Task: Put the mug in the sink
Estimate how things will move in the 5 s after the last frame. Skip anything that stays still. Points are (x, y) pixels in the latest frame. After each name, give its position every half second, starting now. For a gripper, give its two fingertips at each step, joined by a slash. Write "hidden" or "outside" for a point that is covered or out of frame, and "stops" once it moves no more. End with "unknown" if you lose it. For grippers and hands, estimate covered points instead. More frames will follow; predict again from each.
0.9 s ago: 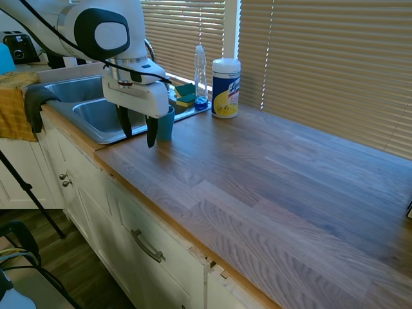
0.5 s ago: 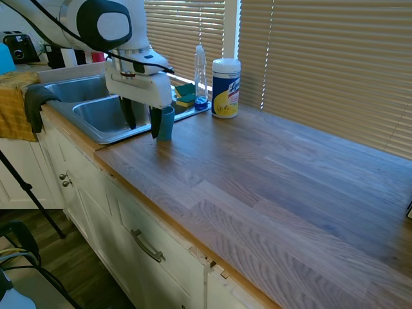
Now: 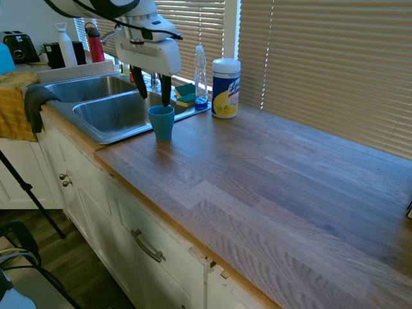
teal mug: (162, 123) (162, 123) (162, 123) (162, 123) (162, 123) (164, 121) (161, 117) (141, 96) (129, 86) (132, 98) (135, 112)
gripper: (167, 106)/(147, 99) (176, 109)/(158, 102) (182, 128)/(165, 120) (180, 130)/(166, 123) (177, 130)/(170, 126) (175, 128)/(173, 127) (173, 121)/(173, 121) (150, 97)/(150, 97) (133, 85)/(132, 85) (140, 100)/(139, 100) (144, 119)/(144, 119)

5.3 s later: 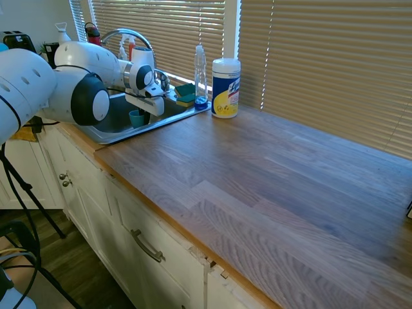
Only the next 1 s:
teal mug: (138, 121) (136, 125) (135, 130)

